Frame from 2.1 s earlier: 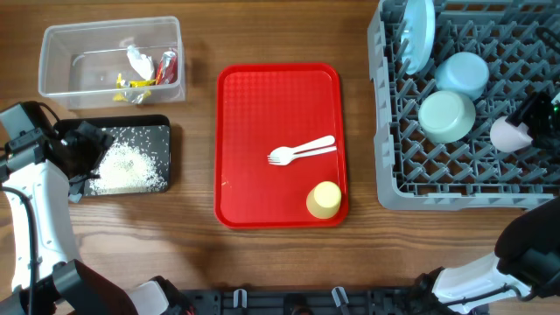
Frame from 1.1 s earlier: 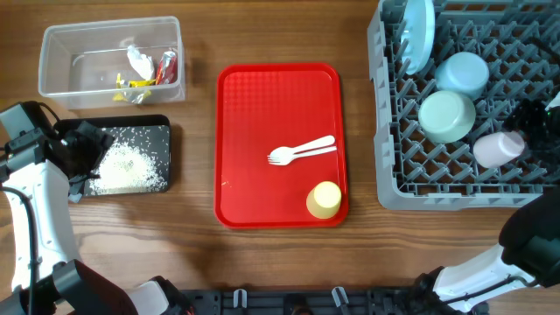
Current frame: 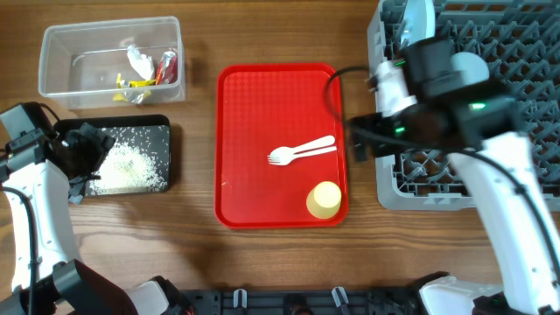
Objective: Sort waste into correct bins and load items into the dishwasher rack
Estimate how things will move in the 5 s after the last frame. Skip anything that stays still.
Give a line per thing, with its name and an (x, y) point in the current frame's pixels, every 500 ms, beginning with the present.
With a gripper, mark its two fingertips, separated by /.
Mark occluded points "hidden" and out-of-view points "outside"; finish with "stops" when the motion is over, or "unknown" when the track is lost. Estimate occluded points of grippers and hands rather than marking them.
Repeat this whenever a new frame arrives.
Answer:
yellow cup: (324, 199) (324, 199) (324, 200) (325, 201) (333, 171) (434, 155) (470, 156) (477, 158) (471, 159) (466, 160) (466, 161)
robot's right gripper: (349, 143)/(397, 134) (313, 186)/(355, 173) (308, 199)/(343, 187) (314, 199)/(338, 190) (316, 170)/(342, 161) (432, 140)/(466, 146) (480, 146)/(512, 161) (467, 142)/(496, 155) (463, 144)/(496, 157) (461, 143)/(498, 158) (459, 141)/(491, 153)

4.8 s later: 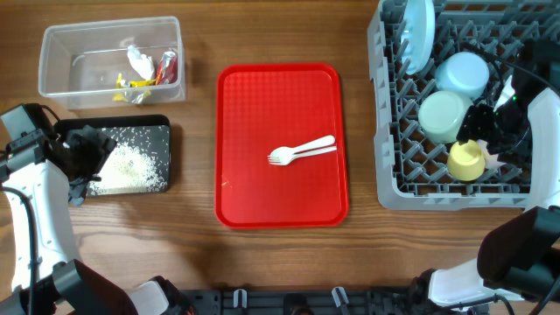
white plastic fork: (301, 155) (301, 155) (301, 155) (301, 155) (301, 155) (301, 155) (301, 155) (301, 157) (301, 161) (308, 155) (351, 147)
white plastic spoon: (302, 148) (302, 148) (302, 148) (302, 148) (302, 148) (302, 148) (302, 148) (301, 146) (300, 139) (299, 133) (299, 133)
robot's right gripper: (461, 143)/(498, 158) (463, 141)/(475, 145) (456, 153)/(465, 157) (471, 140)/(479, 143) (363, 89)/(391, 83) (305, 136)/(328, 126) (288, 158)/(309, 146) (289, 164)/(305, 150) (300, 164)/(303, 161) (303, 165)/(305, 164) (378, 123)/(381, 123)

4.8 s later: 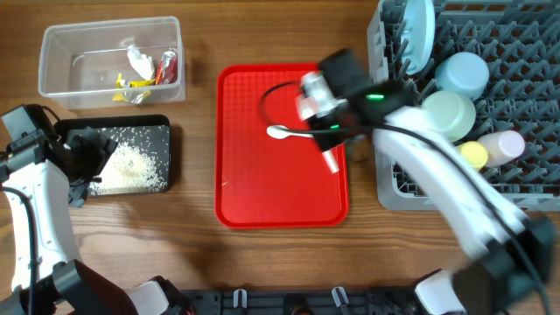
white plastic fork: (319, 144) (400, 152) (403, 158) stops
white plastic spoon: (299, 133) (299, 133) (299, 133) (299, 133) (299, 133) (299, 133) (301, 132) (308, 132) (332, 135) (399, 148) (410, 152)
robot's left gripper: (87, 187)/(111, 148) (86, 184)/(110, 146) (86, 184)/(110, 146) (86, 185)/(110, 146) (98, 159)/(128, 127) (127, 143)/(165, 124) stops
robot's right gripper: (323, 130)/(325, 129) (418, 138)/(421, 139) (406, 136)/(423, 138) (342, 100)/(359, 95) (311, 123)/(325, 115) (305, 134)/(317, 125) (301, 134)/(311, 126) (306, 140)/(307, 139) (327, 128)/(328, 127) (412, 138)/(414, 138) (403, 147)/(413, 148)

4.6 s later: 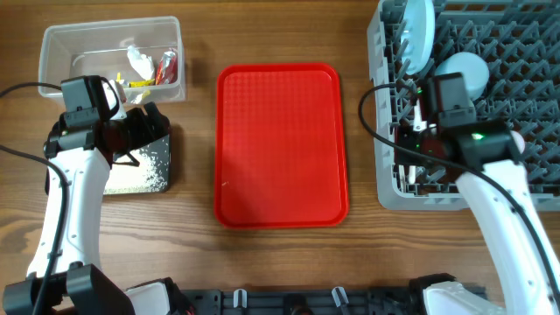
robot's left gripper: (126, 139)/(165, 120) (126, 140)/(165, 120) (126, 140)/(165, 120) (126, 139)/(165, 121) (126, 139)/(165, 121) (126, 140)/(165, 121) (126, 139)/(165, 121) (126, 139)/(165, 121) (121, 135)/(161, 116) (122, 127)/(174, 121) (132, 138)/(181, 139)
robot's right gripper: (410, 146)/(411, 146) (400, 145)/(418, 147) (392, 120)/(424, 123) (433, 96)/(474, 128) (453, 107)/(505, 132) (409, 144)/(453, 150) (393, 163)/(433, 164) stops

